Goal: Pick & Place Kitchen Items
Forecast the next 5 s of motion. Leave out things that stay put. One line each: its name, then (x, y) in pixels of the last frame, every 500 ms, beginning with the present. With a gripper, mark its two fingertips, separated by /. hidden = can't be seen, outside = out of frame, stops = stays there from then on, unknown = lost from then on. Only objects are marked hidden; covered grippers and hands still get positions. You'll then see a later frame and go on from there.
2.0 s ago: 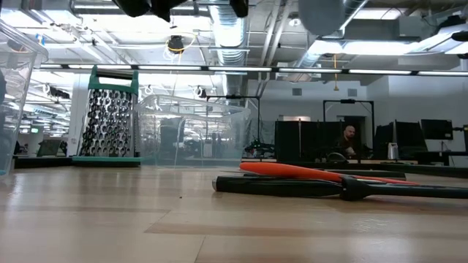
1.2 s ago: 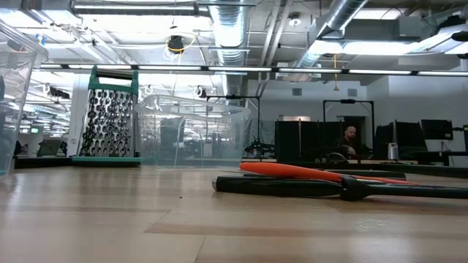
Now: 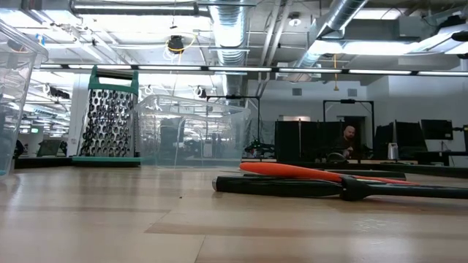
black-handled knife: (328, 175) (328, 175) (328, 175) (328, 175) (328, 175) (328, 175) (328, 175) (328, 175) (329, 175) (317, 146) (284, 75)
robot's right gripper: outside outside outside outside outside outside (332, 79)/(328, 87) (334, 136)/(330, 137) (352, 190)/(340, 183) (344, 185)/(341, 184) (267, 69)/(268, 72)

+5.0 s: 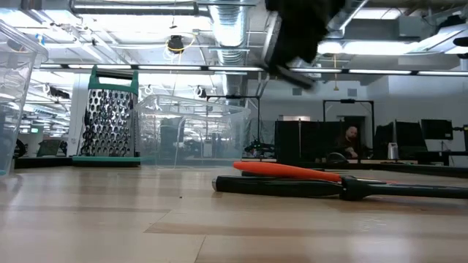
black-handled knife: (284, 75) (238, 58) (223, 89) (222, 99) (224, 103) (235, 123) stops
black-handled knife: (316, 170) (316, 170) (316, 170) (316, 170) (316, 170) (316, 170) (316, 170) (316, 170) (316, 170) (316, 170) (307, 151)
robot's right gripper: (267, 69)/(268, 72) (235, 60)/(237, 59) (233, 95)/(233, 92) (231, 101)/(231, 98) (230, 102)/(231, 98) (223, 84)/(225, 78) (277, 23)/(280, 27) (296, 89)/(293, 91) (296, 156)/(285, 151) (305, 185)/(295, 180) (287, 171)/(285, 171)

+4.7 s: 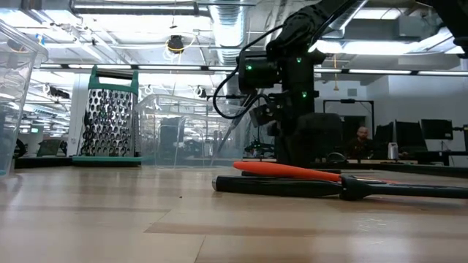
black-handled knife: (235, 123) (235, 123) (235, 123) (235, 123) (235, 123) (235, 123) (235, 123) (235, 123) (234, 123) (232, 119) (225, 98)
black-handled knife: (316, 170) (301, 139) hidden (191, 62) (186, 89) (178, 114) (172, 122) (171, 123) (171, 123) (174, 127) (188, 146)
robot's right gripper: (303, 183)/(301, 182) (265, 126)/(265, 126) outside (197, 24)/(199, 26) (190, 56)/(192, 59) (187, 52)/(193, 60) (205, 34)/(217, 44) (236, 63)/(251, 69) (236, 82)/(254, 88) (236, 97)/(252, 100) (239, 91)/(243, 92)

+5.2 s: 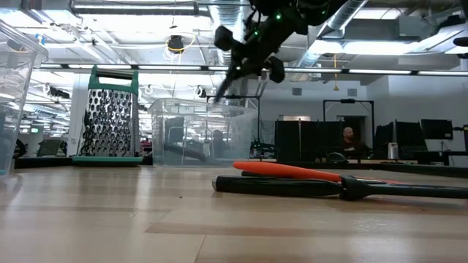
black-handled knife: (222, 89) (199, 102) (196, 127) (197, 147) (197, 156) stops
orange knife: (310, 174) (310, 174) (310, 174) (310, 174) (310, 174) (310, 174) (310, 174) (321, 169) (329, 163) hidden hidden
robot's right gripper: (228, 73)/(231, 75) (213, 82)/(216, 85) (203, 93)/(212, 102) (237, 47)/(251, 60) (298, 38)/(306, 55) (301, 113)/(287, 125) (295, 169)/(280, 167) (296, 179)/(291, 178) (269, 109)/(268, 110) outside outside

